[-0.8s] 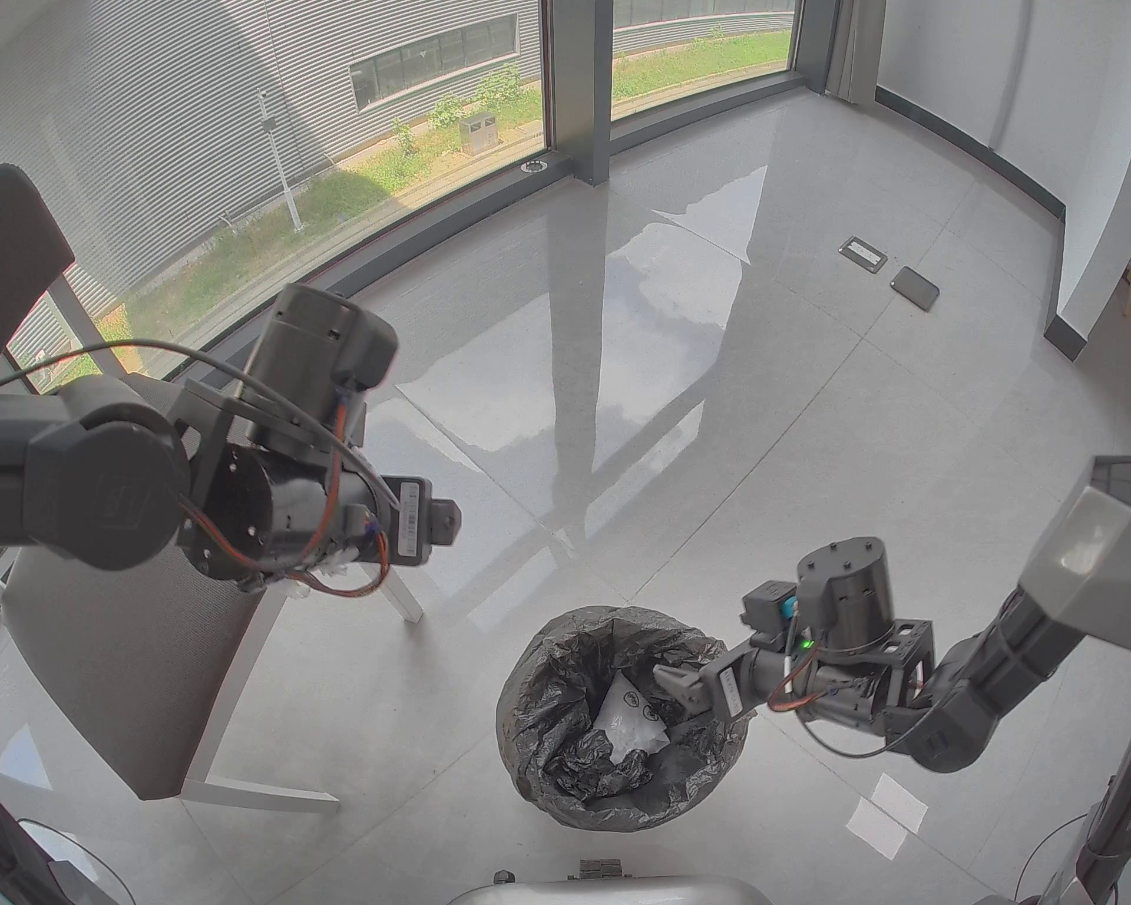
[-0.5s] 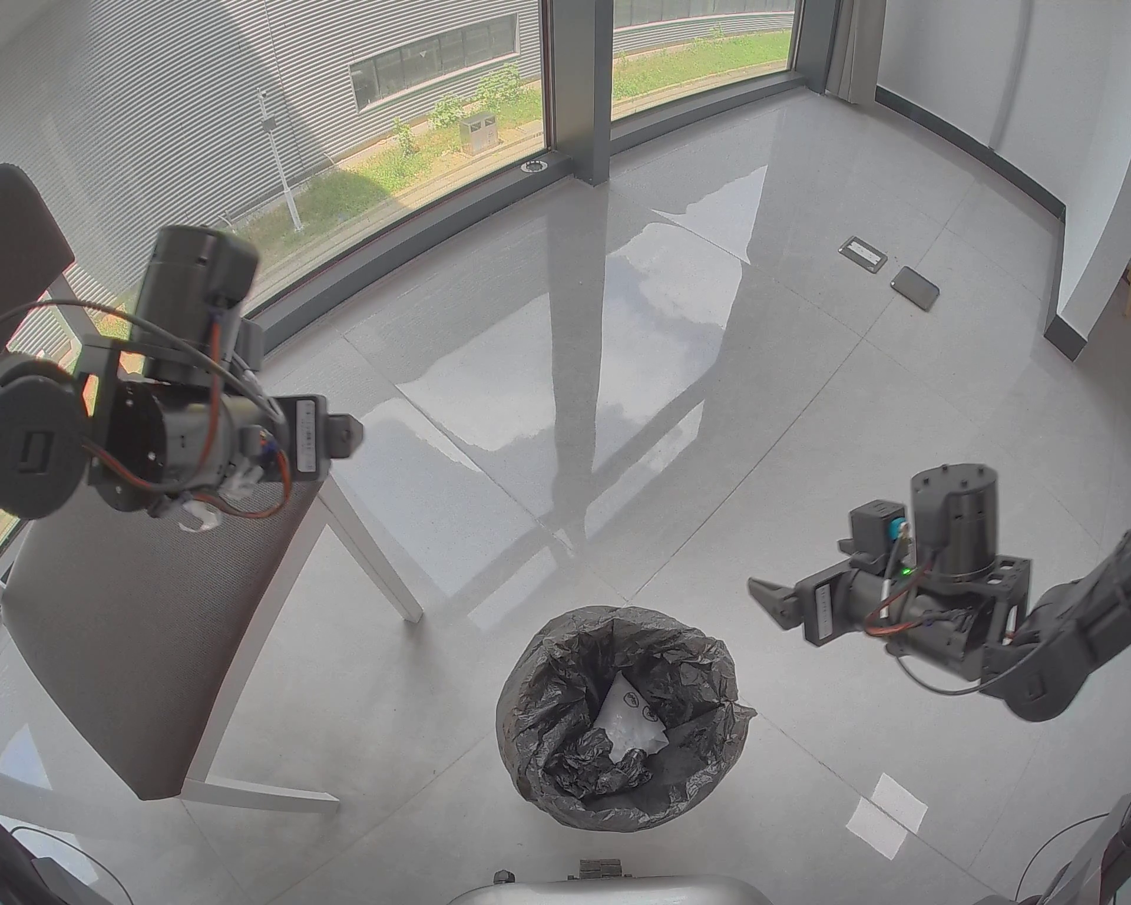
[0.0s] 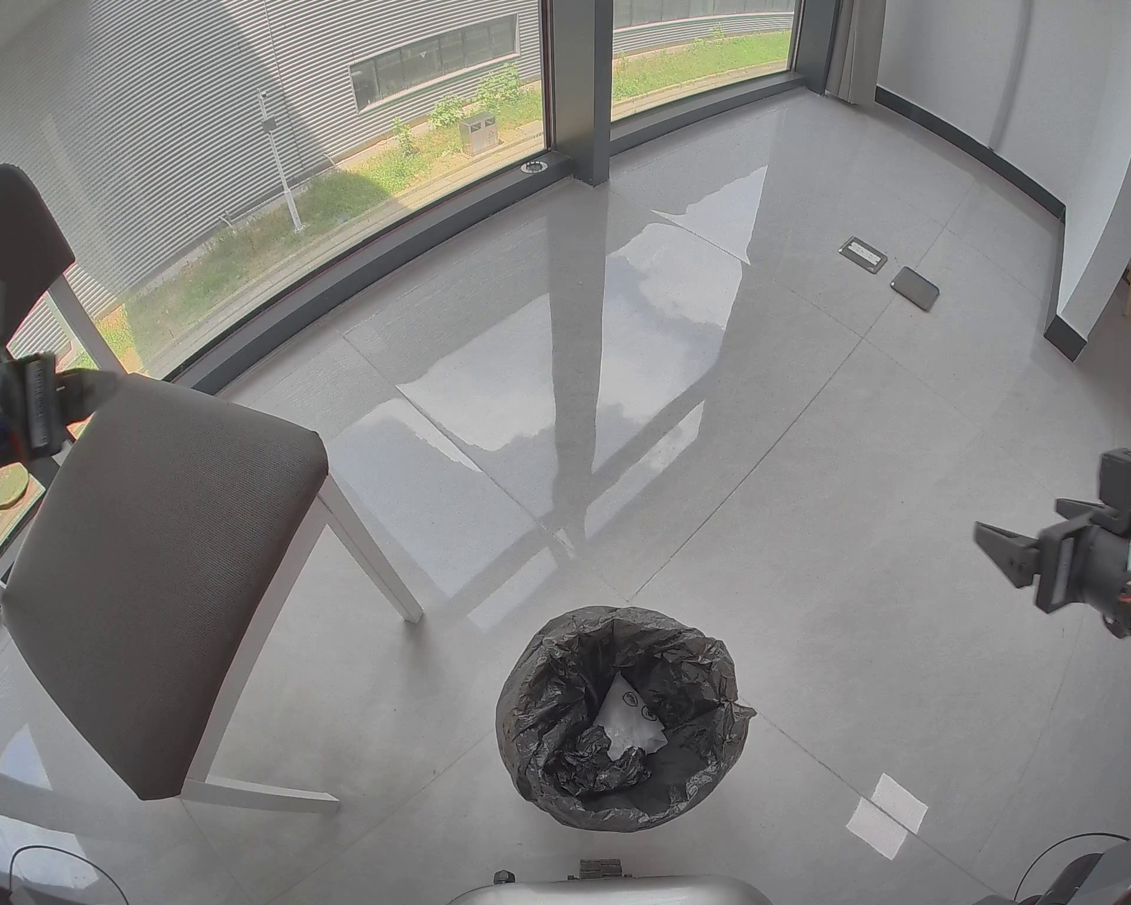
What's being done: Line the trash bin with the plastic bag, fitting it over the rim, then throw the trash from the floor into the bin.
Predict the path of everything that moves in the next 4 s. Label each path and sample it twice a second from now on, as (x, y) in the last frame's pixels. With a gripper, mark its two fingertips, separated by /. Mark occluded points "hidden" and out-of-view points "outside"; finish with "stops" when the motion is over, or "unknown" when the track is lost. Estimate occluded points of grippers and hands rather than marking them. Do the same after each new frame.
robot's left gripper: outside/(62, 413) outside outside outside outside outside/(34, 793) (48, 754)/(133, 804) (61, 763)/(146, 812) (61, 763)/(146, 812)
robot's right gripper: (1008, 523)/(1081, 506) outside outside outside (1073, 750)/outside stops

